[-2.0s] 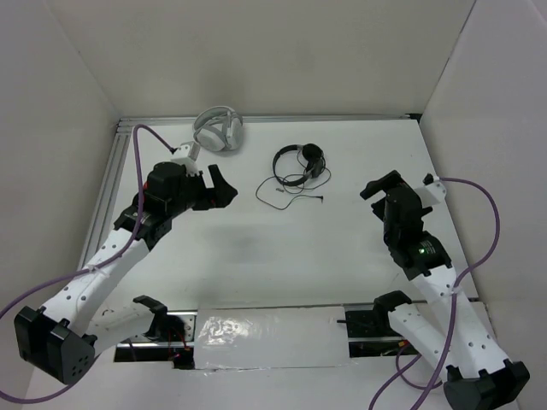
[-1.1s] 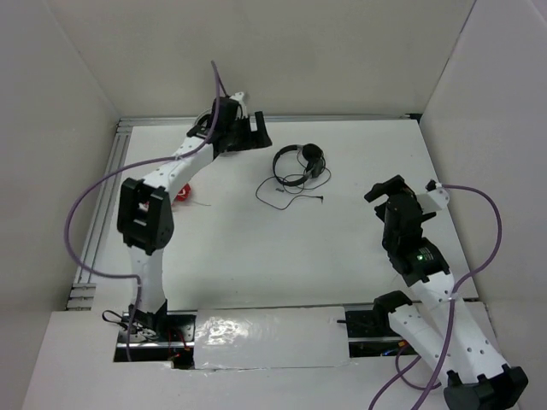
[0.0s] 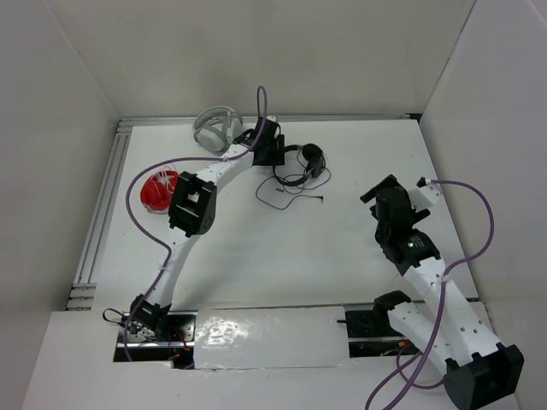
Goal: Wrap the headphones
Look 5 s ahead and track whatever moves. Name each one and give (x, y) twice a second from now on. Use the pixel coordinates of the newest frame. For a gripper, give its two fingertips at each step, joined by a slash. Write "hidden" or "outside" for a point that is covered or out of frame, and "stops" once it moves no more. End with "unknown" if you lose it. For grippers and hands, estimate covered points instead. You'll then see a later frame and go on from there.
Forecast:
black wired headphones: (300, 167) (301, 167) (299, 163) (288, 154) (282, 183) (288, 199) (291, 205) (291, 204) (293, 204) (291, 204) (288, 200)
robot's left gripper: (266, 164)/(283, 164) (277, 164)/(277, 164) (274, 159)/(274, 159) (254, 135)/(255, 135) (252, 170)/(252, 171) (269, 180)/(269, 180) (272, 183)/(272, 184) (263, 176)/(281, 191) (267, 178)/(276, 186) (269, 187)/(270, 188) (266, 186)/(266, 186)
robot's right gripper: (374, 189)/(396, 210) (376, 189)/(397, 210) (370, 189)/(392, 208) (335, 190)/(361, 196) (308, 188)/(334, 175) (286, 186)/(305, 166) (290, 178)/(295, 172) (291, 176)/(293, 173) (292, 177)/(294, 174) (292, 176)/(294, 173) (283, 176)/(292, 162)

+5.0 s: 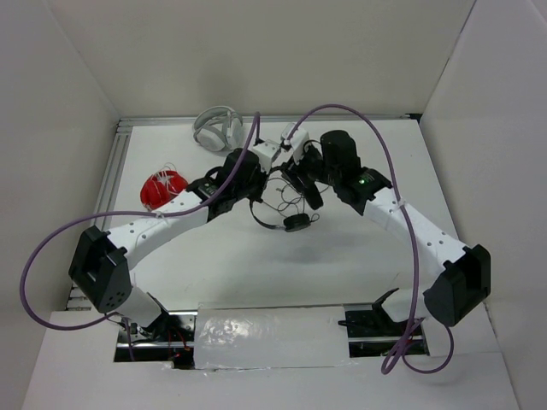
black wired headphones: (288, 200) (274, 170) (258, 125) (255, 124) (256, 125) (234, 152) (259, 209) (275, 218) (278, 204) (259, 166) (250, 158)
robot's left gripper: (265, 185)/(265, 185) (244, 165)/(244, 165) (228, 115)/(228, 115) (224, 111)/(224, 111) (229, 108)/(229, 108) (208, 116)/(208, 116) (250, 188)/(250, 188) (273, 197)/(273, 197) (251, 200)/(251, 200) (236, 178)/(236, 178) (224, 178)/(224, 178)
robot's right gripper: (281, 176)/(292, 159) (302, 153)/(332, 132) (305, 185)/(332, 174) (286, 190)/(308, 174) (269, 194)/(286, 181) (284, 175)/(284, 175) (306, 149)/(306, 149) (303, 151)/(303, 151) (316, 130)/(316, 130) (304, 139)/(304, 139) (274, 175)/(274, 175)

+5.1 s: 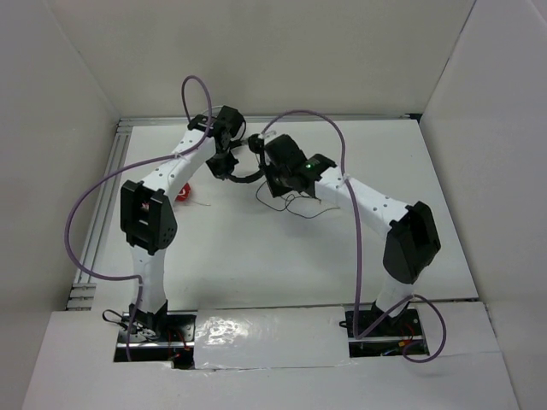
black wired headphones: (249, 158) (246, 154) (234, 126) (227, 104) (233, 122) (235, 136) (252, 173) (267, 185) (256, 164) (244, 150) (236, 141)
robot's left gripper: (224, 178)/(224, 178) (225, 176)/(225, 176) (222, 156)/(222, 156) (206, 124)/(206, 124) (207, 120)/(207, 120) (211, 130)/(211, 130) (234, 168)/(234, 168) (242, 183)/(242, 183) (227, 167)/(227, 167) (215, 173)/(215, 173) (212, 162)/(212, 162)
robot's right gripper: (272, 189)/(272, 189) (248, 209)/(250, 208) (252, 230)/(254, 229) (278, 227)/(279, 227) (286, 204)/(286, 204) (294, 179)/(294, 179) (315, 113)/(315, 113) (313, 120)/(313, 120) (288, 144)/(288, 144) (254, 182)/(254, 182) (238, 222)/(240, 221)

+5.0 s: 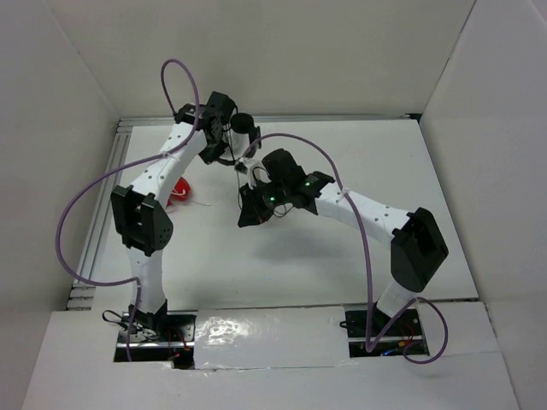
black wired headphones: (236, 140) (236, 120) (234, 129) (237, 154) (251, 171) (265, 178) (262, 152) (253, 141) (251, 124) (243, 114) (243, 110)
robot's left gripper: (212, 160)/(212, 160) (215, 128)/(215, 128) (215, 126)/(215, 126) (220, 142)/(220, 142) (241, 181)/(241, 181) (236, 182)/(236, 182) (234, 162)/(234, 162) (229, 156)/(229, 156) (233, 132)/(233, 132) (227, 127)/(227, 127) (227, 123)/(227, 123)
robot's right gripper: (239, 224)/(240, 222) (251, 216)/(251, 216) (272, 188)/(272, 188) (301, 144)/(301, 144) (323, 102)/(323, 102) (314, 116)/(314, 116) (267, 152)/(267, 152) (246, 204)/(246, 204) (252, 214)/(252, 214) (239, 212)/(239, 212) (238, 216)/(238, 216)

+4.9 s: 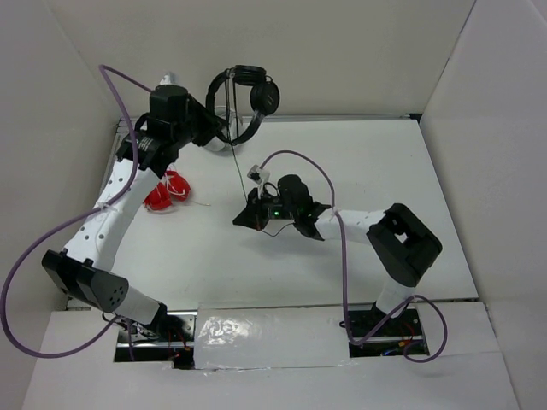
black wired headphones: (243, 102) (246, 139) (247, 170) (277, 195) (283, 184) (274, 165) (270, 157) (268, 150) (273, 155) (273, 155) (278, 160)
robot's left gripper: (226, 122)/(226, 122) (233, 141)/(233, 141) (237, 166)/(237, 166) (259, 197)/(259, 197) (255, 190)/(255, 190) (245, 179)/(245, 179) (243, 176)/(243, 176) (246, 166)/(246, 166) (254, 171)/(254, 171) (258, 165)/(258, 165) (264, 163)/(264, 163)
robot's right gripper: (234, 220)/(234, 220) (276, 184)/(276, 184) (309, 149)/(309, 149) (319, 112)/(319, 112) (322, 116)/(322, 116) (278, 159)/(278, 159) (256, 202)/(256, 202) (252, 207)/(253, 207) (261, 195)/(261, 195) (269, 195)/(269, 195) (278, 199)/(279, 199)

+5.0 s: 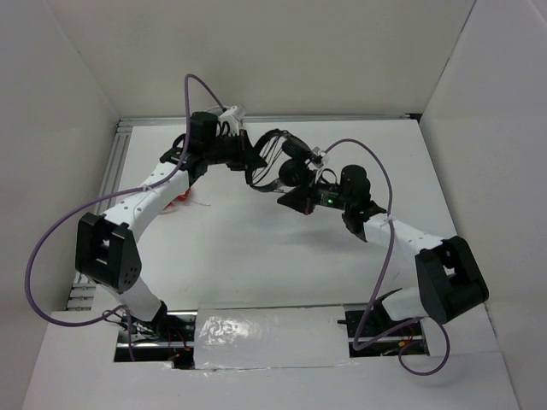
black wired headphones: (279, 161) (277, 162) (279, 177) (283, 193) (281, 216) (284, 216) (283, 221) (280, 223) (271, 226) stops
robot's left gripper: (265, 163)/(265, 163) (266, 163)/(266, 163) (263, 177)/(263, 177) (267, 191)/(267, 191) (264, 213)/(264, 213) (263, 213)/(263, 213) (255, 218)/(260, 219) (239, 222)/(253, 224) (210, 225)/(238, 219) (203, 223)/(232, 217) (207, 219)/(234, 215)
robot's right gripper: (279, 199)/(279, 199) (286, 203)/(286, 203) (285, 204)/(285, 204) (294, 221)/(296, 221) (300, 227)/(305, 229) (317, 214)/(323, 216) (324, 206)/(332, 209) (328, 203)/(337, 207) (331, 193)/(354, 204) (342, 190)/(364, 204) (348, 189)/(371, 201)

